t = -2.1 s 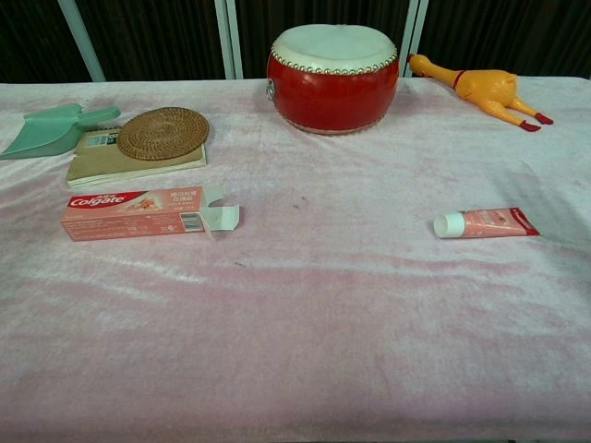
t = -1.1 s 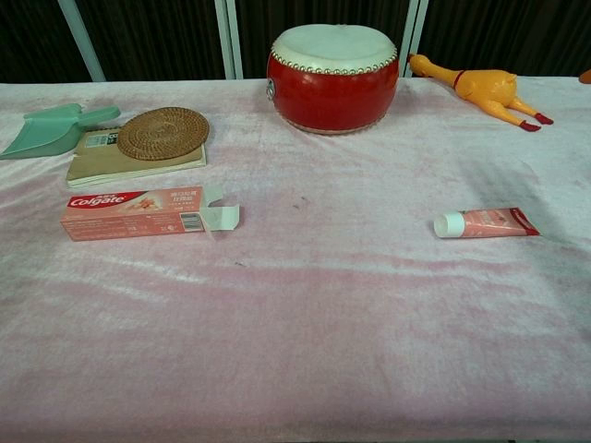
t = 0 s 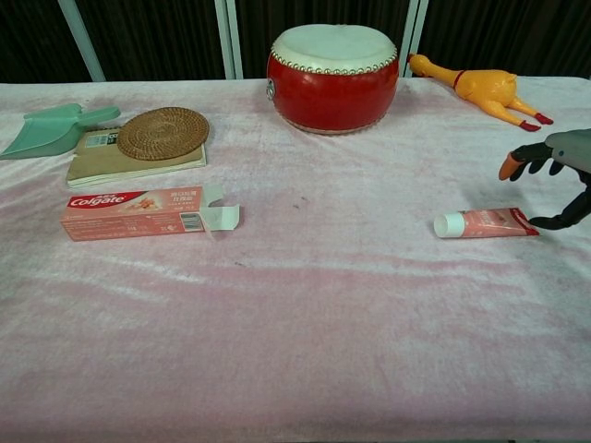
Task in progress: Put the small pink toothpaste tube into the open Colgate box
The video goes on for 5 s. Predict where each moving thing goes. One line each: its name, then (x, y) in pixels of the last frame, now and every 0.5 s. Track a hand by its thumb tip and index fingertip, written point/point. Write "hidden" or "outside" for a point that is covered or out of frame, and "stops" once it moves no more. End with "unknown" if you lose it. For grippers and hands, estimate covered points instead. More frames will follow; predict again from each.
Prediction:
small pink toothpaste tube: (487, 223) (487, 223) (485, 224) (489, 205) (497, 183) (505, 173) (510, 168) (514, 154) (513, 104) (501, 33) (477, 14)
pink Colgate box: (143, 213) (143, 213) (143, 213) (143, 213) (143, 213) (143, 213) (143, 214) (151, 210) (202, 164) (274, 138) (301, 120)
left robot hand: outside outside outside outside outside (38, 201)/(50, 142) (104, 231)/(127, 183) (133, 224)/(147, 188) (184, 183)/(193, 143) (253, 162)/(259, 120) (283, 147)/(281, 105)
right robot hand: (529, 221)/(501, 178) (509, 228)/(486, 200) (500, 233)/(487, 210) (499, 215)/(493, 193) (506, 193)/(501, 169) (514, 183)/(510, 158) (519, 177)/(516, 152) (524, 163)/(520, 138) (524, 113)/(518, 87) (515, 39)/(506, 18) (498, 16)/(483, 0)

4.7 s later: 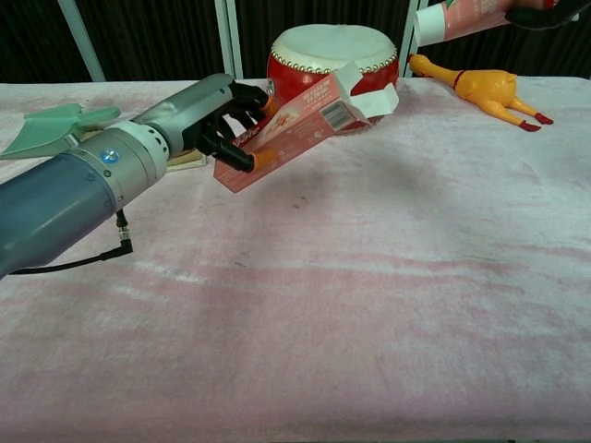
small pink toothpaste tube: (488, 12) (471, 15) (459, 17) (453, 21) (453, 31) (450, 37) (446, 39) (445, 39) (441, 30) hidden hidden
pink Colgate box: (293, 128) (306, 114) (312, 118) (319, 124) (320, 125) (325, 127) (334, 128) (348, 126) (361, 115) (369, 82) (346, 51)
left robot hand: (273, 155)/(275, 113) (289, 142)/(285, 100) (293, 145)/(290, 104) (300, 150)/(298, 108) (302, 150)/(299, 109) (307, 154)/(303, 112) (315, 154)/(311, 112) (329, 152)/(324, 110) (343, 144)/(336, 102) (351, 116)/(342, 70) (330, 85)/(317, 36)
right robot hand: (506, 16)/(494, 0) (492, 16)/(476, 0) (481, 19)/(463, 0) (474, 22)/(454, 0) (472, 32)/(452, 12) (466, 38)/(446, 19) (460, 40)/(441, 23) (456, 39)/(438, 23) (455, 25)/(435, 9) (465, 6)/(439, 0) outside

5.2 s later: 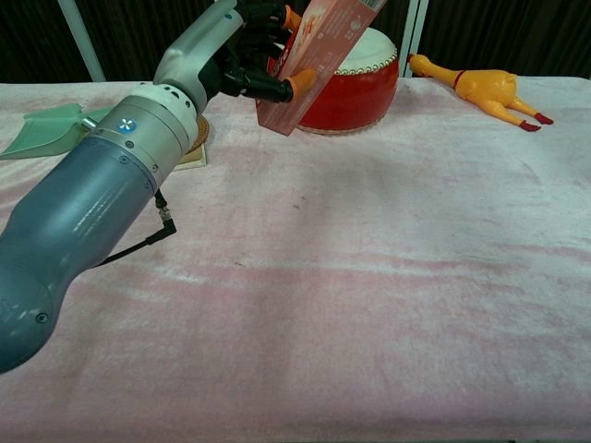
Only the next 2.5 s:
pink Colgate box: (330, 42) (308, 49) (300, 31) (291, 34) (236, 113) (197, 194)
left robot hand: (314, 75)/(300, 25) (296, 79)/(279, 30) (297, 59)/(275, 9) (289, 59)/(271, 7) (224, 133)/(225, 86) (175, 215)/(195, 143)

